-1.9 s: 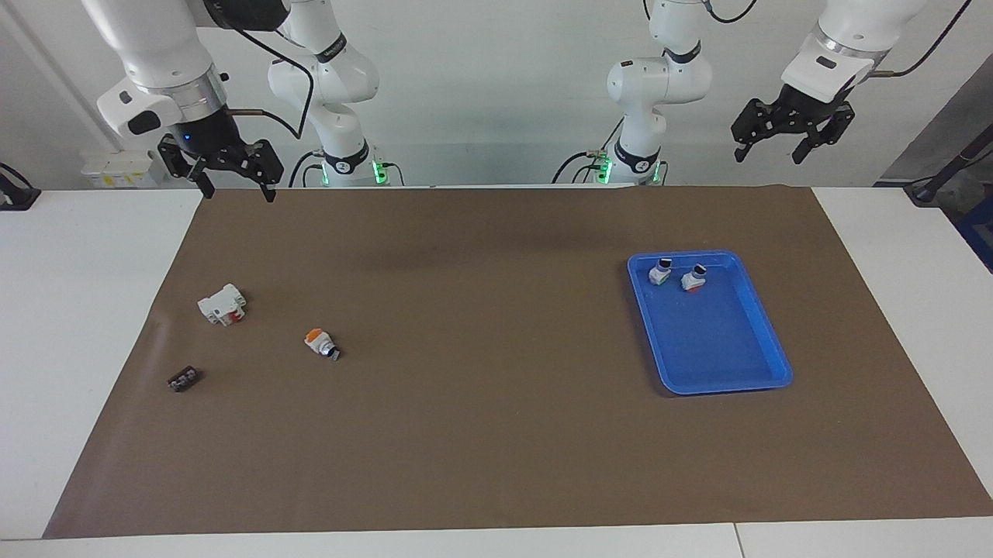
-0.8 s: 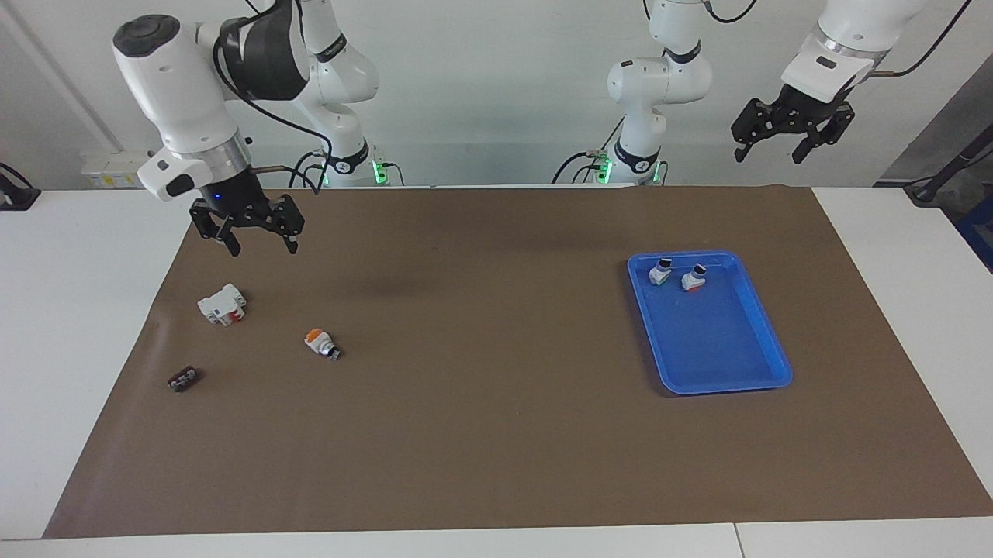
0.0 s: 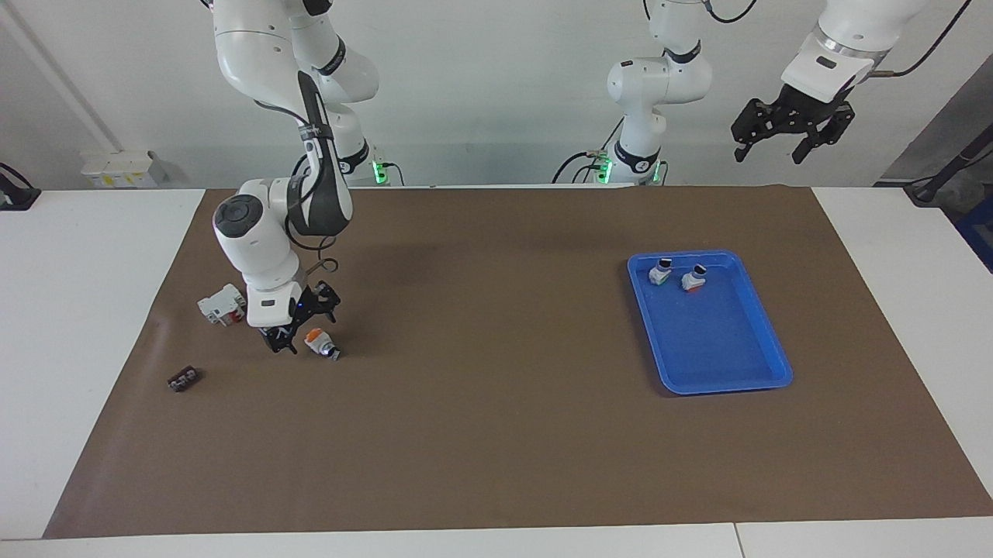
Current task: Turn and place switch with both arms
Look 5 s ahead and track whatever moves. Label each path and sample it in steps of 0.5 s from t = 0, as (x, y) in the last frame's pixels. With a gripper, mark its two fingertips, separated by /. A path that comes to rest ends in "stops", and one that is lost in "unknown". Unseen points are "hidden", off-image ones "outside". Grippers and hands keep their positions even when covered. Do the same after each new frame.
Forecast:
white and orange switch with black knob: (323, 344) (323, 344) (324, 341) (454, 293) (534, 242) (576, 219) (582, 214) (583, 212) stops
robot's left gripper: (742, 157)/(796, 158) (742, 157)/(796, 158) (742, 157)/(796, 158) (742, 156)/(796, 157) (697, 148)/(740, 155) (644, 162)/(664, 167) (607, 196)/(617, 195) (598, 209)/(605, 208) (601, 205)/(603, 204) stops
robot's right gripper: (296, 352)/(331, 324) (307, 350)/(327, 334) (336, 340)/(347, 325) (446, 309)/(451, 291) (525, 264)/(528, 245) (566, 242)/(566, 225) (574, 237)/(573, 220) stops

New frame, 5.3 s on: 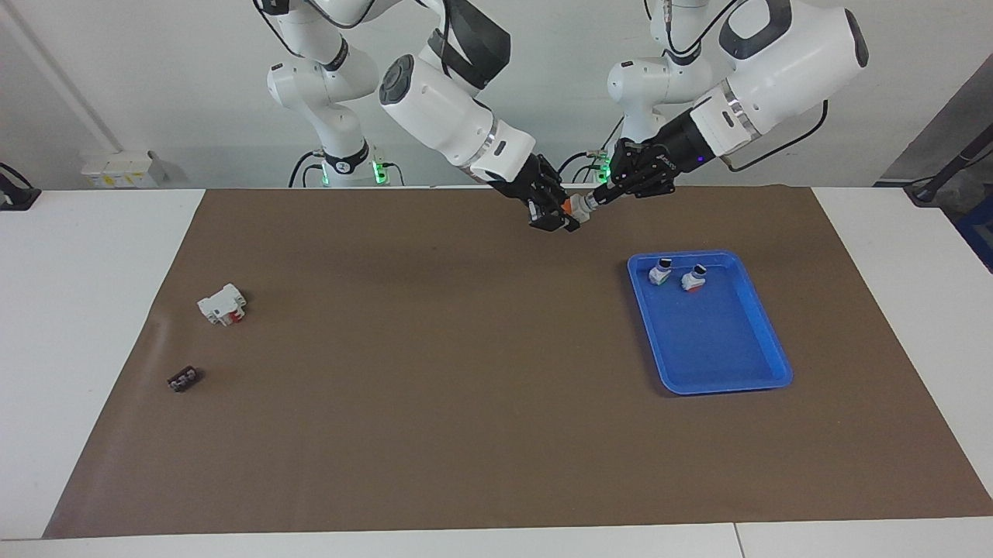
white and orange switch with black knob: (585, 203) (586, 202) (587, 201) (588, 201) (590, 200) (590, 201) (602, 211) (618, 220) (644, 244) (680, 283) (699, 311)
robot's left gripper: (599, 196)/(603, 198) (601, 192)/(605, 196) (602, 193)/(605, 197) (606, 191)/(609, 195) (607, 190)/(610, 195) (608, 190)/(611, 195) (615, 192)/(617, 196) (628, 200)/(631, 203) (656, 229)/(659, 233) (698, 273)/(701, 276) (713, 300)/(715, 303)
robot's right gripper: (576, 228)/(574, 211) (578, 226)/(576, 209) (578, 226)/(576, 209) (582, 224)/(580, 207) (582, 224)/(580, 207) (582, 224)/(580, 206) (557, 238)/(563, 196) (469, 291)/(488, 249) (392, 317)/(433, 284) (292, 301)/(350, 281) (201, 226)/(262, 220)

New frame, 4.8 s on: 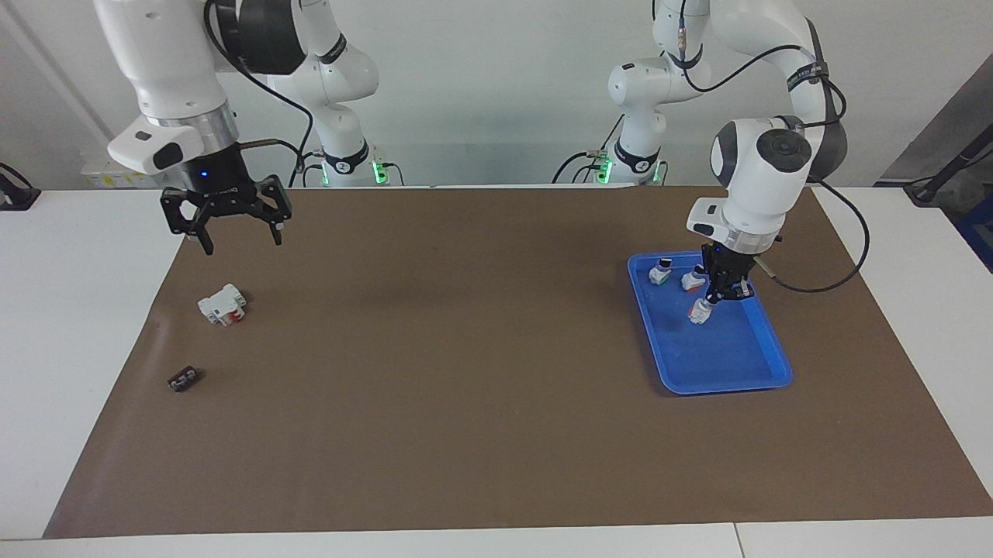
robot's left gripper: (714, 296)/(716, 300) (708, 298)/(710, 302) (707, 289)/(714, 302) (699, 257)/(730, 288) (689, 258)/(733, 275) (707, 251)/(755, 261) (729, 230)/(779, 233) (747, 200)/(799, 204) (741, 178)/(793, 180) (741, 170)/(792, 169) (746, 171)/(797, 170)
robot's right gripper: (214, 251)/(277, 242) (201, 205)/(259, 200) stops

